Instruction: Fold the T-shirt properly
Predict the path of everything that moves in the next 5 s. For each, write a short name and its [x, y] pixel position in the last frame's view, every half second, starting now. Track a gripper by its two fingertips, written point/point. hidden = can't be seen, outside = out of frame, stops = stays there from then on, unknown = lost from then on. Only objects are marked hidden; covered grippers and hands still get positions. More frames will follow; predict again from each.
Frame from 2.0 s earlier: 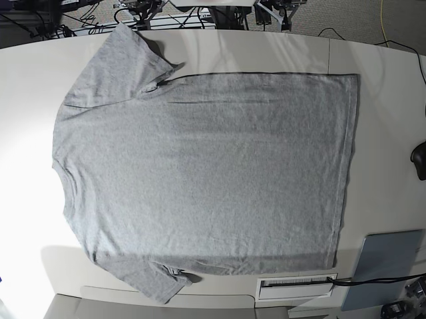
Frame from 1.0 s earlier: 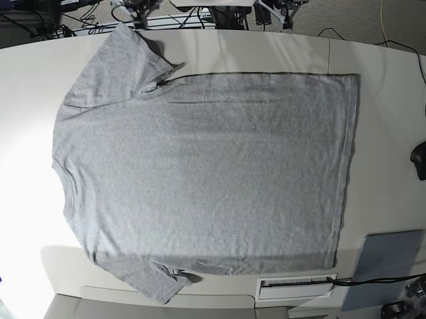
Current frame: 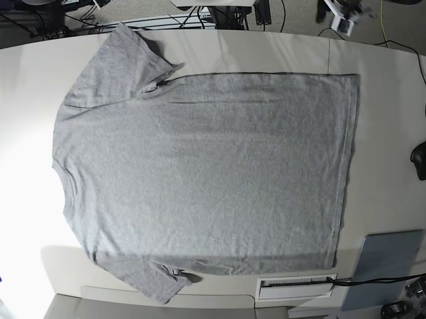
grey T-shirt: [202, 167] [202, 167] [202, 167] [201, 169] [201, 169] [201, 169] [201, 169] [201, 170] [200, 171] [199, 165] [198, 138]
robot's left gripper: [328, 26]/[317, 22] [351, 83]/[339, 74] [343, 80]/[333, 68] [350, 103]/[340, 91] [339, 89]/[338, 88] [339, 89]/[338, 88] [338, 89]/[338, 88] [338, 89]/[337, 88] [333, 88]/[332, 87] [331, 79]/[331, 78] [341, 49]/[341, 48]
robot's right gripper: outside [98, 32]/[87, 39] [88, 50]/[79, 57] [91, 57]/[82, 66] [105, 59]/[93, 77] [84, 48]/[79, 68] [89, 54]/[85, 73] [100, 71]/[96, 89] [102, 77]/[100, 89] [91, 69]/[90, 70] [90, 32]/[90, 33]

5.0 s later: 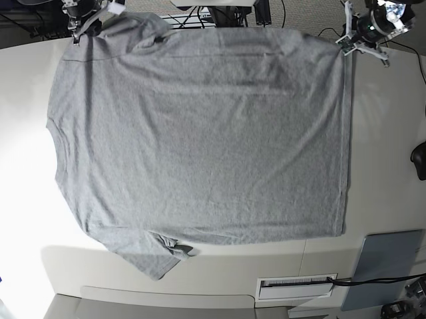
grey T-shirt: [198, 138] [198, 143] [199, 162] [201, 172] [201, 176] stops
robot's left gripper: [341, 49]/[341, 48] [352, 82]/[351, 81] [358, 106]/[356, 105] [360, 119]/[359, 118] [357, 126]/[356, 125] [356, 125]/[355, 124] [356, 125]/[355, 124] [356, 129]/[355, 129] [360, 142]/[359, 141] [362, 143]/[361, 142] [369, 147]/[354, 138]
robot's right gripper: [90, 32]/[90, 33] [77, 71]/[76, 72] [77, 114]/[76, 115] [88, 129]/[87, 130] [86, 141]/[85, 142] [104, 151]/[103, 152] [102, 161]/[101, 162] [102, 161]/[101, 162] [103, 160]/[102, 161] [101, 161]/[100, 162] [101, 159]/[89, 171]

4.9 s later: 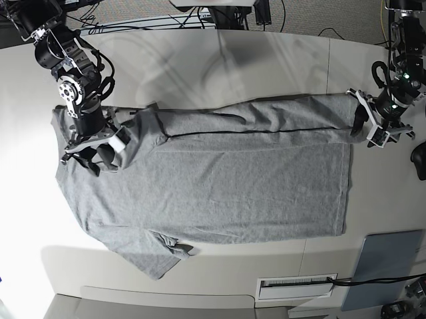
grey T-shirt: [202, 179] [202, 179] [203, 173] [204, 161] [214, 145] [215, 143] [211, 131] [208, 117] [208, 114] stops
robot's left gripper: [369, 147]/[354, 138] [358, 135]/[358, 135] [335, 120]/[335, 120] [344, 95]/[344, 94] [353, 64]/[352, 64] [350, 66]/[350, 66] [351, 64]/[351, 64] [352, 46]/[352, 46] [366, 82]/[357, 76] [378, 159]/[364, 157] [361, 178]/[348, 177]
robot's right gripper: [104, 158]/[93, 170] [87, 149]/[87, 149] [86, 121]/[86, 121] [80, 92]/[80, 92] [70, 55]/[70, 55] [84, 100]/[83, 100] [78, 72]/[78, 72] [65, 50]/[65, 50] [46, 80]/[45, 80] [58, 122]/[42, 125] [61, 124]/[44, 126]

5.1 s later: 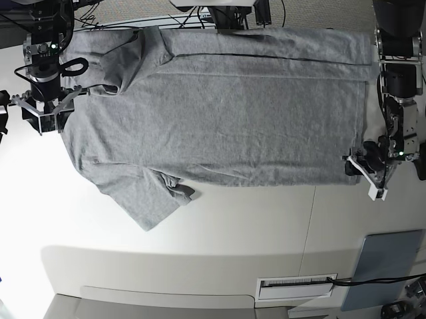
grey T-shirt: [208, 114] [208, 114] [208, 114] [208, 114] [208, 114] [208, 114] [207, 111] [208, 101] [209, 86] [210, 74] [212, 73]
robot's left gripper: [360, 176]/[347, 175] [350, 175]/[341, 174] [344, 174]/[343, 174] [341, 173]/[340, 173] [341, 173]/[340, 172] [341, 174]/[340, 174] [349, 184]/[348, 184] [363, 152]/[362, 152] [360, 115]/[359, 114] [360, 100]/[359, 100] [360, 95]/[359, 95]
robot's right gripper: [61, 124]/[44, 126] [61, 123]/[45, 125] [71, 146]/[54, 151] [95, 192]/[80, 197] [120, 191]/[106, 195] [118, 189]/[118, 189] [103, 197]/[102, 198] [83, 152]/[82, 152] [71, 102]/[70, 102] [71, 65]/[70, 66] [71, 55]/[68, 56]

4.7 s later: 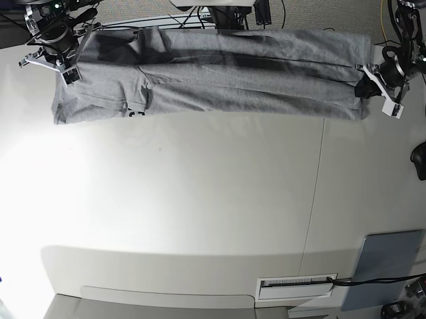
grey T-shirt: [210, 73] [213, 73] [218, 74] [224, 73] [224, 72] [223, 73] [222, 74] [221, 76] [214, 76] [201, 76] [199, 76]
robot's left gripper: [360, 99]/[358, 98] [360, 95]/[359, 95] [381, 104]/[380, 103] [375, 79]/[374, 79] [391, 83]/[376, 80] [380, 73]/[368, 73] [392, 91]/[390, 91] [375, 99]/[372, 98] [280, 80]/[277, 79] [236, 89]/[233, 87] [215, 95]/[197, 79]
robot's right gripper: [68, 58]/[68, 58] [77, 49]/[64, 57] [76, 62]/[62, 69] [75, 62]/[61, 70] [75, 63]/[62, 70] [76, 63]/[62, 71] [77, 66]/[63, 73] [77, 73]/[63, 80] stops

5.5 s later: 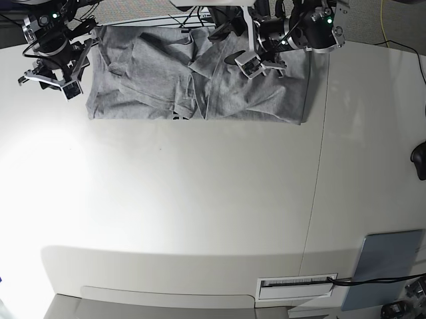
grey T-shirt: [198, 76] [198, 76] [198, 76] [198, 76] [198, 76] [204, 76] [216, 78] [212, 80] stops
robot's left gripper: [224, 59]/[210, 38] [234, 66]/[222, 45] [289, 109]/[270, 94] [321, 118]/[301, 107] [321, 119]/[301, 107] [321, 119]/[301, 107] [321, 119]/[301, 107] [321, 118]/[301, 106] [321, 118]/[301, 106] [321, 113]/[300, 101] [321, 111]/[300, 99]
robot's right gripper: [77, 74]/[63, 81] [77, 74]/[63, 81] [148, 45]/[135, 53] [208, 23]/[196, 28] [221, 28]/[209, 32] [218, 38]/[206, 44] [235, 40]/[232, 42] [226, 50]/[225, 50] [231, 47]/[222, 54] [253, 47]/[244, 54] [246, 54]/[245, 55]

